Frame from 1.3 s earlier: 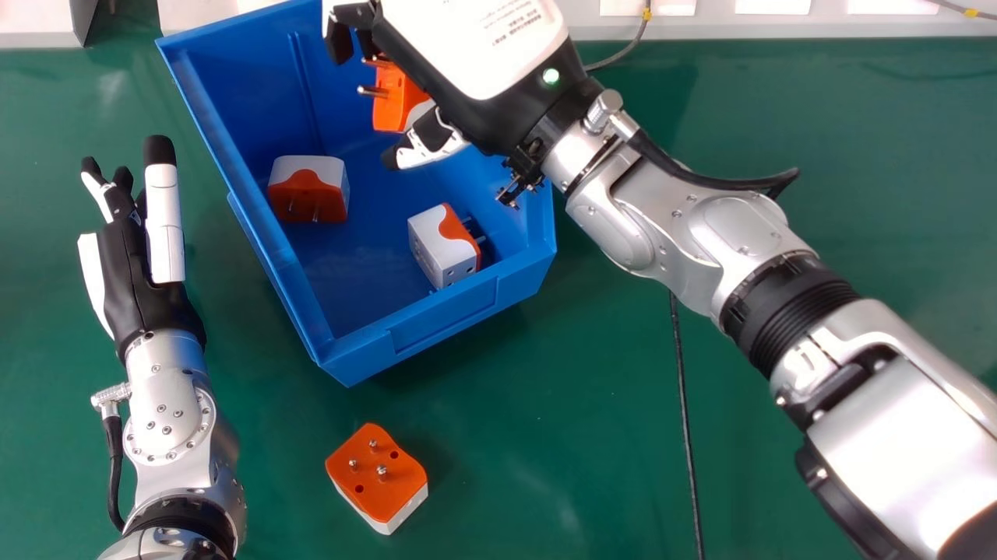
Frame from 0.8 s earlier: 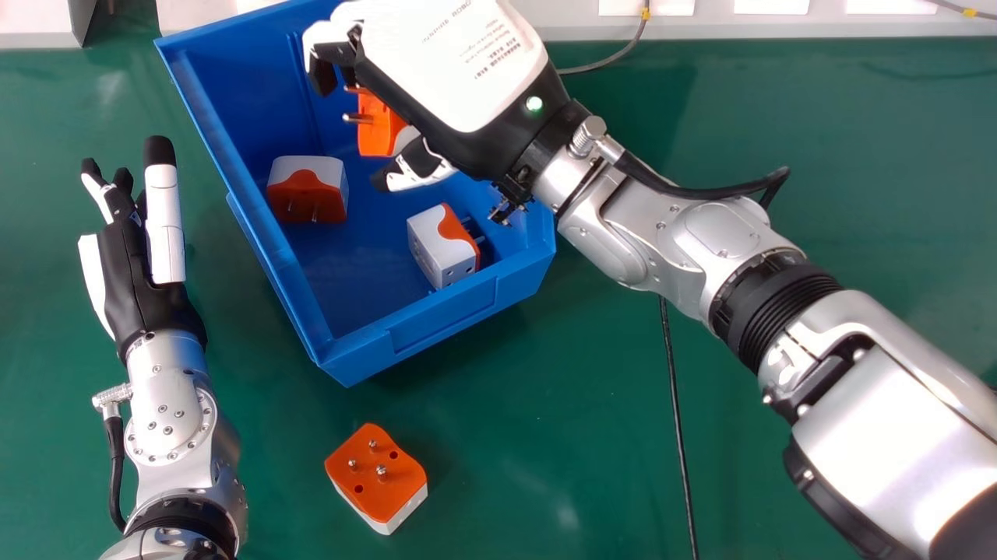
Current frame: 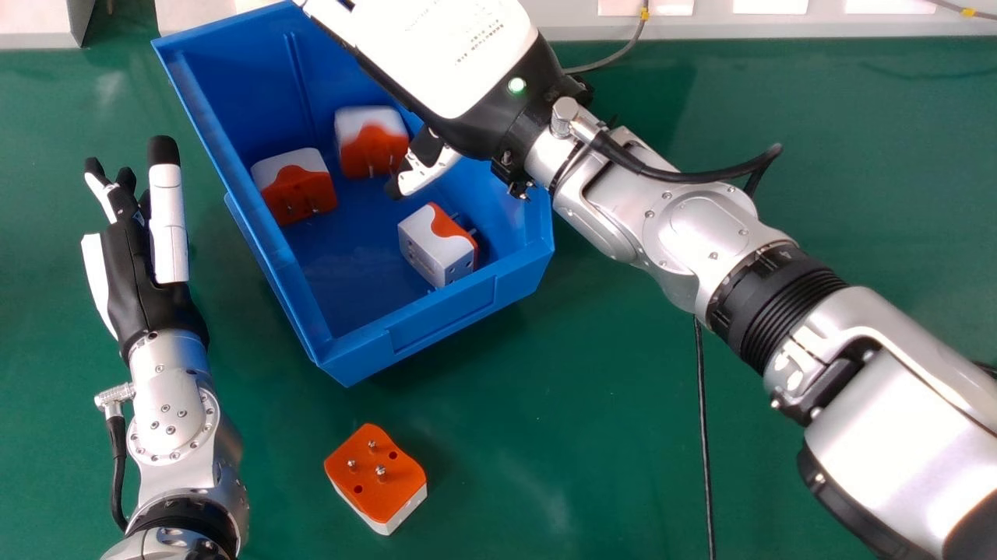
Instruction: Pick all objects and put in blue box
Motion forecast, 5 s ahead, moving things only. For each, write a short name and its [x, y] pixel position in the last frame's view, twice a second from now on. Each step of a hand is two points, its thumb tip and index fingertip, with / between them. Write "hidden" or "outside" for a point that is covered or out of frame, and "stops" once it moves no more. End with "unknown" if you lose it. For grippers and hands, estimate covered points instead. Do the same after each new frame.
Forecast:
orange and white plug adapter: [371, 142] [372, 151] [372, 154] [371, 156] [371, 157] [371, 157] [371, 157] [371, 157] [371, 162] [366, 166] [357, 168]
orange and white plug adapter: [375, 478] [375, 478] [375, 478] [375, 478] [375, 478] [375, 478] [376, 480] [377, 486] [378, 498] [377, 506] [371, 508]
right robot hand: [394, 190]/[296, 2] [383, 210]/[301, 0] [433, 308]/[318, 102] [492, 417]/[336, 219] [533, 507]/[346, 324] [524, 542]/[333, 395] [505, 558]/[322, 437] [477, 558]/[314, 448] [450, 558]/[301, 459] [426, 558]/[281, 463] [412, 558]/[287, 467]

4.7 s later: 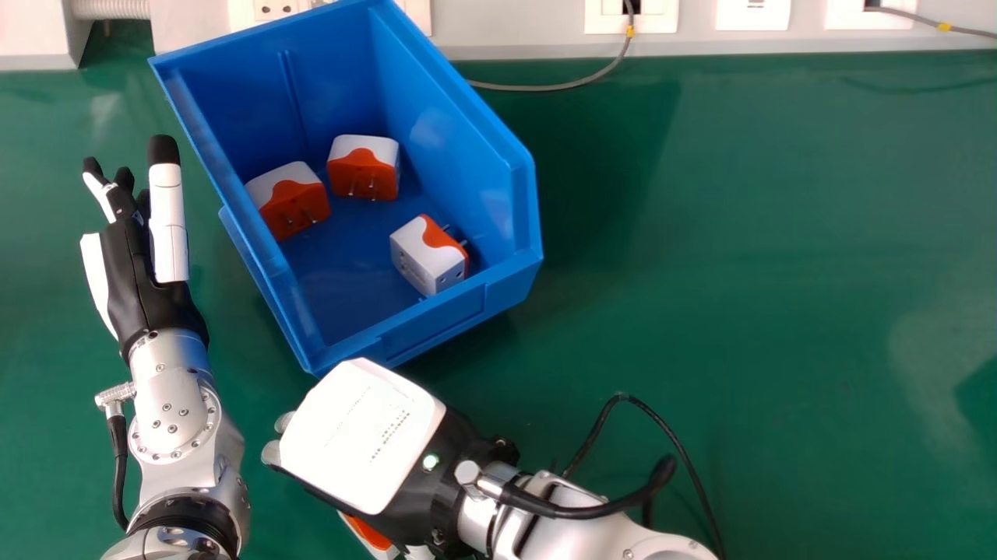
orange and white plug adapter: [363, 166] [353, 169] [348, 170] [357, 166] [366, 162] [366, 162] [366, 162] [366, 157] [366, 152] [363, 145] [364, 138]
orange and white plug adapter: [375, 507] [369, 508] [365, 508] [368, 505] [371, 502] [380, 445] [398, 217] [402, 139] [402, 116] [388, 171] [356, 202]
right robot hand: [419, 558]/[274, 462] [408, 558]/[293, 470] [399, 558]/[310, 475] [402, 558]/[317, 468] [405, 558]/[324, 462] [414, 512]/[329, 389] [409, 297]/[356, 153] [413, 210]/[365, 78] [420, 174]/[368, 60] [430, 213]/[346, 78] [414, 219]/[311, 14]

